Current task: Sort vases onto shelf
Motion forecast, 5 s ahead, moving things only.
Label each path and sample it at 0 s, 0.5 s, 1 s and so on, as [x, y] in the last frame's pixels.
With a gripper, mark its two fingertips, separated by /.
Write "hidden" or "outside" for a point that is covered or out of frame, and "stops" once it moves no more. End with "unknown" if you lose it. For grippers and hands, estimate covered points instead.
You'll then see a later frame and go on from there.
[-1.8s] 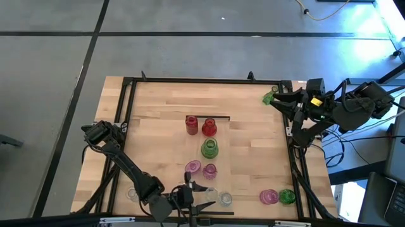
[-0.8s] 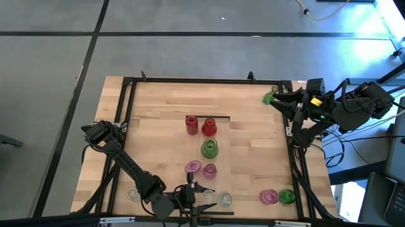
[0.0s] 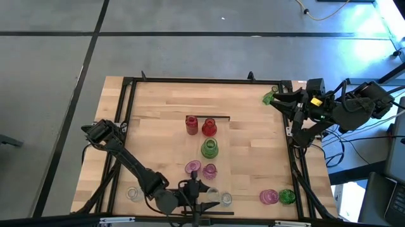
robot's left gripper: [218, 192]/[219, 203] [217, 192]/[219, 203] [217, 190]/[219, 204] [217, 190]/[219, 205] [216, 188]/[218, 204] [215, 187]/[217, 203] [215, 189]/[217, 206] [217, 187]/[218, 203] [217, 182]/[219, 198] [198, 165]/[200, 183] [184, 143]/[186, 160]
robot's right gripper: [270, 102]/[273, 97] [270, 102]/[273, 97] [270, 102]/[273, 97] [270, 102]/[273, 97] [270, 102]/[273, 97] [270, 102]/[273, 97] [270, 102]/[273, 97] [270, 102]/[273, 97] [270, 102]/[273, 97] [268, 103]/[271, 96] [260, 110]/[263, 103]

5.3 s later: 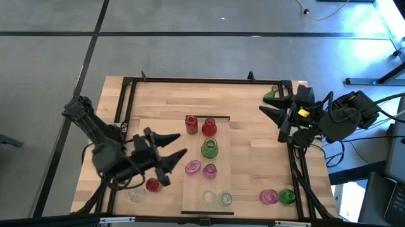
round clear glass vase: [135, 194] [135, 194] [135, 194] [135, 194] [135, 194] hidden hidden hidden [139, 187] [151, 191] [172, 190]
robot's left gripper: [180, 136]/[186, 150] [156, 152]/[157, 163] [127, 173]/[136, 181] [122, 182]/[131, 191] [123, 183]/[133, 191] [127, 186]/[135, 192] [130, 191]/[131, 192] [126, 191]/[126, 191] [133, 185]/[134, 185] [140, 189]/[140, 189] [164, 183]/[164, 183]

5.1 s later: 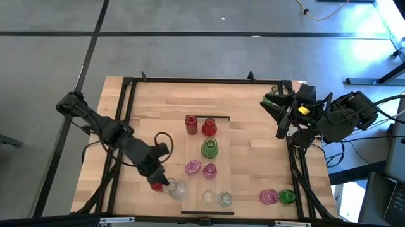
round clear glass vase: [176, 189] [181, 192] [186, 195] [188, 197] stops
robot's left gripper: [167, 184]/[167, 184] [177, 189]/[177, 189] [181, 188]/[181, 188] [184, 194]/[184, 194] [184, 194]/[185, 194] [184, 193]/[186, 195] [183, 191]/[186, 193] [175, 184]/[177, 186] [156, 162]/[157, 165] [143, 149]/[145, 152] [149, 137]/[150, 141]
robot's right gripper: [261, 103]/[265, 97] [260, 103]/[265, 97] [257, 110]/[261, 103] [257, 110]/[261, 103] [257, 110]/[261, 103] [257, 110]/[261, 103] [257, 110]/[261, 103] [256, 112]/[260, 105] [257, 98]/[263, 93] [267, 73]/[274, 72] [272, 86]/[278, 86]

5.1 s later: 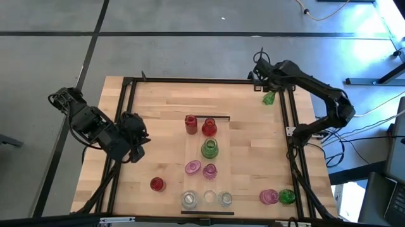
narrow-necked green vase: [270, 96] [270, 96] [269, 95] [269, 95] [269, 95] [269, 95] [267, 95] [258, 98] [250, 101] [238, 114] [233, 135]
robot's left gripper: [149, 136]/[151, 140] [151, 137]/[153, 141] [152, 137]/[153, 141] [152, 137]/[154, 141] [152, 137]/[154, 141] [153, 137]/[155, 141] [153, 137]/[155, 141] [154, 135]/[155, 139] [154, 133]/[156, 137] [162, 128]/[164, 132] [162, 131]/[164, 134]
robot's right gripper: [269, 89]/[276, 89] [269, 90]/[275, 91] [268, 84]/[274, 85] [270, 82]/[275, 84] [267, 86]/[273, 87] [269, 88]/[270, 88] [265, 93]/[265, 93] [265, 97]/[265, 97] [268, 98]/[268, 98] [247, 109]/[247, 109] [242, 129]/[242, 129]

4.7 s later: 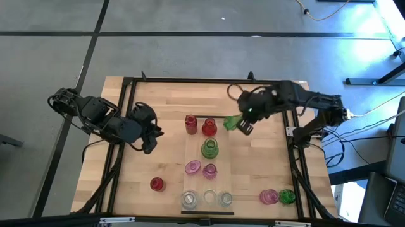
narrow-necked green vase: [234, 122] [233, 141] [232, 157] [229, 155] [225, 153] [223, 153] stops
robot's left gripper: [162, 130]/[164, 133] [163, 131]/[165, 134] [164, 129]/[166, 133] [166, 130]/[167, 133] [166, 131]/[168, 134] [166, 131]/[168, 134] [167, 132]/[169, 135] [168, 132]/[169, 135] [168, 132]/[170, 135] [172, 139]/[174, 143] [180, 149]/[181, 151]
robot's right gripper: [243, 117]/[243, 117] [243, 134]/[243, 134] [239, 150]/[239, 150] [234, 148]/[234, 148] [234, 147]/[234, 147] [234, 150]/[234, 150] [235, 153]/[235, 149] [235, 153]/[235, 149] [232, 148]/[232, 145] [231, 145]/[232, 142] [237, 145]/[239, 142]

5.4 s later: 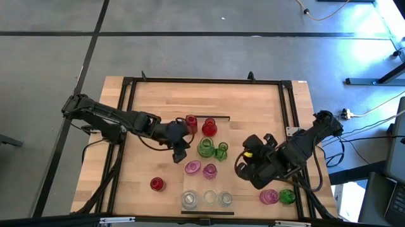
red cylindrical vase: [158, 185] [158, 185] [158, 185] [158, 185] [158, 185] [158, 185] [158, 185] [158, 185] hidden hidden [151, 168]
robot's left gripper: [189, 147]/[189, 147] [195, 148]/[195, 148] [199, 149]/[199, 149] [196, 147]/[196, 147] [178, 145]/[178, 145] [152, 177]/[152, 177] [151, 176]/[152, 182] [154, 176]/[155, 183] [151, 180]/[151, 181] [144, 173]/[144, 174] [142, 160]/[142, 161]
robot's right gripper: [242, 154]/[244, 151] [238, 154]/[240, 151] [239, 153]/[241, 150] [240, 153]/[243, 151] [246, 143]/[249, 141] [248, 136]/[250, 134] [248, 137]/[250, 134] [248, 138]/[251, 136] [248, 138]/[250, 136] [234, 143]/[236, 140] [206, 150]/[208, 141]

